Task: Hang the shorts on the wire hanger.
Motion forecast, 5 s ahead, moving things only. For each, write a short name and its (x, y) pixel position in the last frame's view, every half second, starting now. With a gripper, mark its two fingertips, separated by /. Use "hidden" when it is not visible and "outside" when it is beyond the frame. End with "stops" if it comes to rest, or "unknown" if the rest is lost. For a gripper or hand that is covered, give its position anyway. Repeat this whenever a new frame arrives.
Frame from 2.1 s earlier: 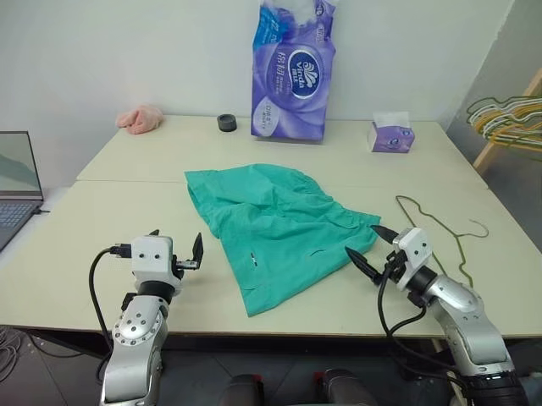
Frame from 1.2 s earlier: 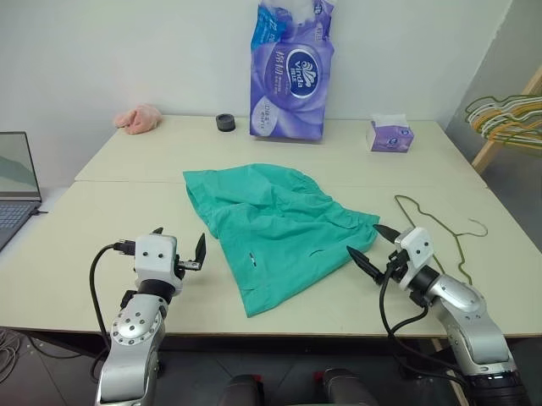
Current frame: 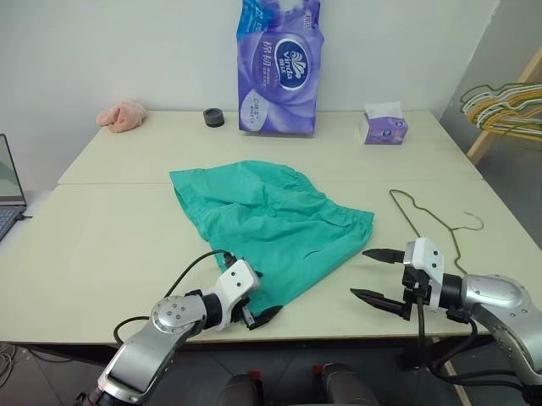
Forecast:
teal shorts: (265, 226) (258, 220) (252, 215) (253, 215) (273, 228) (281, 226) (267, 42) (271, 143) (274, 227) (279, 248) (282, 251)
green wire hanger: (439, 232) (437, 230) (435, 229) (435, 229) (435, 229) (434, 228) (426, 220) (419, 222) (423, 224) (427, 224) (429, 224)
left gripper: (263, 274)/(283, 306) (249, 251)/(261, 269) (232, 232)/(238, 238) (224, 238)/(230, 243) (245, 263)/(251, 269) (230, 306)/(236, 317) outside (193, 169)/(196, 176) (196, 290)/(198, 295) (196, 319)/(195, 340) (216, 274)/(219, 307)
right gripper: (362, 253)/(350, 289) (352, 233)/(344, 271) (339, 220)/(336, 251) (339, 222)/(340, 231) (368, 235)/(368, 242) (374, 283)/(371, 295) outside (334, 160)/(333, 166) (333, 254)/(334, 261) (349, 278)/(355, 296) (377, 243)/(371, 267)

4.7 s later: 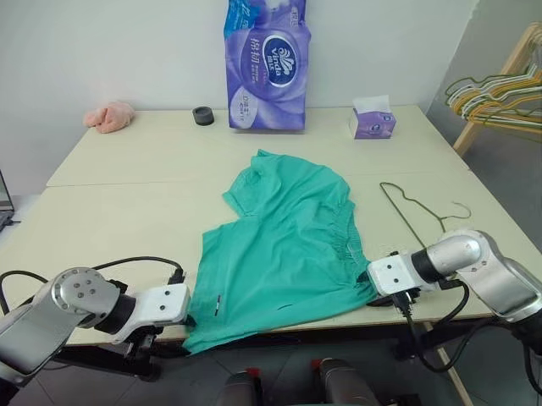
teal shorts: (281, 250) (282, 251) (279, 253) (273, 256) stops
green wire hanger: (429, 224) (429, 224) (425, 223) (418, 223) (409, 214) (375, 190) (318, 181) (295, 184) (293, 182) (299, 204) (305, 225)
left gripper: (196, 321)/(191, 352) (230, 243)/(238, 276) (259, 200)/(272, 236) (271, 205)/(280, 244) (252, 183)/(265, 217) (220, 155)/(241, 181) (227, 183)/(242, 209) (242, 209)/(249, 227) (246, 219)/(249, 226) (245, 231)/(249, 237) (248, 240)/(251, 247)
right gripper: (357, 278)/(365, 304) (390, 220)/(375, 242) (422, 198)/(396, 210) (436, 219)/(422, 222) (425, 214)/(422, 222) (393, 183)/(391, 194) (336, 164)/(336, 167) (312, 164)/(312, 167) (310, 162)/(310, 168) (344, 176)/(340, 199) (369, 198)/(366, 229)

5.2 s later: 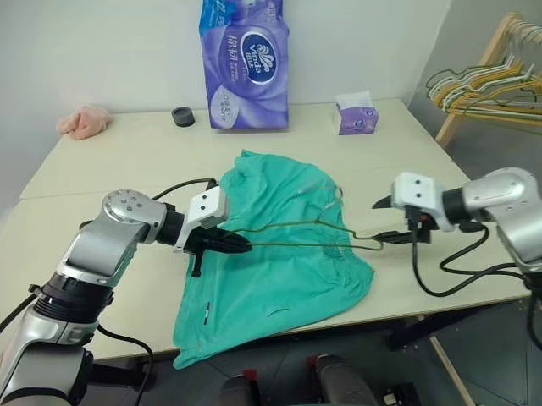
teal shorts: (269, 257) (269, 257) (269, 257) (269, 257) (269, 257) (269, 257) (263, 259) (260, 256) (260, 257) (263, 255) (258, 255)
green wire hanger: (308, 230) (307, 223) (309, 222) (319, 214) (341, 196) (396, 236) (402, 261) (385, 249) (389, 253) (370, 220) (344, 220)
left gripper: (250, 242)/(252, 249) (249, 241)/(252, 247) (251, 240)/(254, 246) (241, 225)/(247, 234) (216, 189)/(226, 202) (218, 220)/(225, 232) (218, 221)/(225, 233) (219, 219)/(226, 232) (217, 221)/(224, 233) (216, 216)/(224, 228) (216, 213)/(224, 226)
right gripper: (372, 207)/(370, 238) (375, 211)/(372, 248) (352, 228)/(350, 252) (351, 236)/(350, 244) (363, 239)/(362, 242) (414, 283)/(414, 287) (423, 311)/(423, 315) (404, 298)/(402, 301) (404, 303)/(402, 306) (376, 260)/(375, 263) (357, 264)/(355, 267)

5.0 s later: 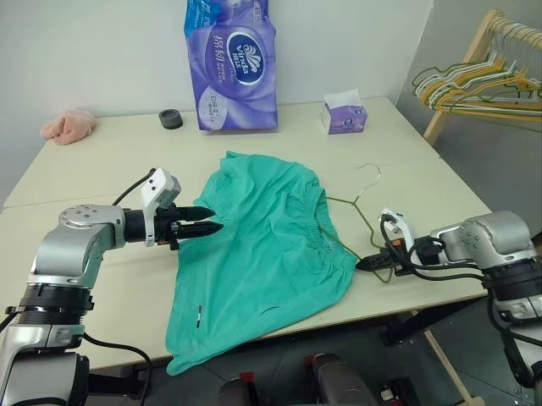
teal shorts: (258, 255) (249, 251) (240, 248) (236, 254) (236, 257) (237, 259) (235, 259) (235, 259) (235, 258) (253, 253) (265, 271)
green wire hanger: (344, 220) (318, 192) (291, 171) (272, 185) (270, 195) (273, 200) (273, 188) (272, 182) (271, 178) (274, 163) (271, 191)
left gripper: (216, 213)/(224, 226) (203, 170)/(219, 189) (193, 125)/(217, 153) (212, 162)/(219, 195) (225, 198)/(229, 207) (230, 213)/(234, 217) (230, 208)/(233, 212) (229, 204)/(232, 209) (229, 202)/(232, 206) (232, 197)/(235, 200) (223, 214)/(226, 217)
right gripper: (357, 264)/(355, 267) (336, 238)/(334, 241) (318, 217)/(317, 219) (312, 215)/(311, 218) (311, 218)/(310, 221) (315, 220)/(314, 223) (355, 223)/(345, 249) (338, 232)/(320, 256) (320, 239)/(300, 252) (329, 227)/(326, 229) (337, 235)/(335, 239)

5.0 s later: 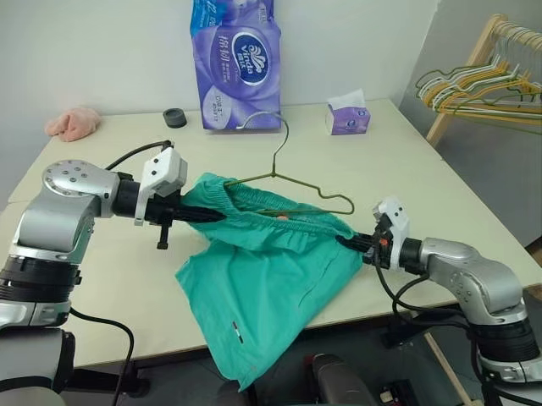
teal shorts: (265, 271) (269, 274) (276, 279) (282, 279) (287, 271) (292, 269) stops
green wire hanger: (271, 191) (275, 190) (274, 205) (271, 217) (276, 217) (283, 217) (287, 218) (291, 219) stops
left gripper: (223, 214)/(226, 217) (227, 217)/(230, 220) (224, 227)/(228, 230) (218, 233)/(222, 236) (229, 233)/(233, 236) (236, 232)/(240, 236) (243, 234)/(246, 238) (248, 236)/(252, 239) (247, 234)/(251, 238) (236, 221)/(244, 231) (214, 200)/(226, 220)
right gripper: (337, 235)/(335, 239) (343, 240)/(342, 243) (349, 240)/(348, 244) (357, 243)/(355, 246) (329, 220)/(327, 223) (328, 223)/(327, 227) (333, 229)/(331, 233) (334, 238)/(332, 241) (329, 235)/(327, 237) (330, 236)/(328, 239) (335, 237)/(333, 240)

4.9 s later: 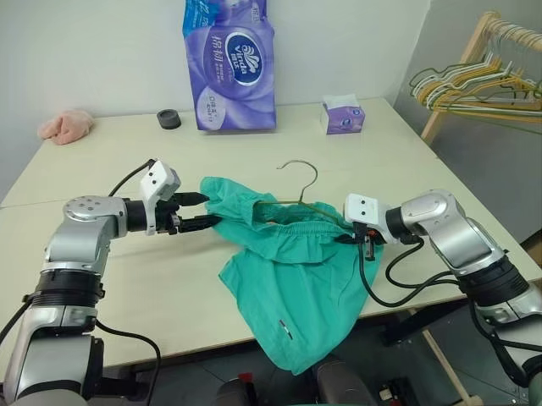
teal shorts: (295, 269) (295, 269) (303, 268) (304, 266) (305, 266) (311, 270) (315, 272) (317, 267) (322, 264) (364, 263) (393, 269)
green wire hanger: (292, 214) (290, 217) (299, 213) (299, 213) (301, 215) (307, 220) (311, 225) (314, 214) (337, 205) (403, 204) (442, 209)
left gripper: (210, 199)/(223, 219) (223, 203)/(232, 225) (209, 207)/(219, 234) (222, 207)/(232, 237) (226, 209)/(231, 230) (219, 201)/(222, 209) (219, 203)/(221, 206) (221, 199)/(223, 201) (248, 197)/(250, 200) (311, 200)/(312, 204) (348, 199)/(350, 203)
right gripper: (335, 237)/(334, 239) (336, 238)/(335, 241) (346, 233)/(344, 235) (344, 232)/(342, 234) (346, 233)/(345, 236) (355, 239)/(353, 242) (360, 244)/(358, 246) (359, 241)/(357, 244) (368, 246)/(366, 250) (417, 256)/(415, 259) (451, 266)/(449, 269)

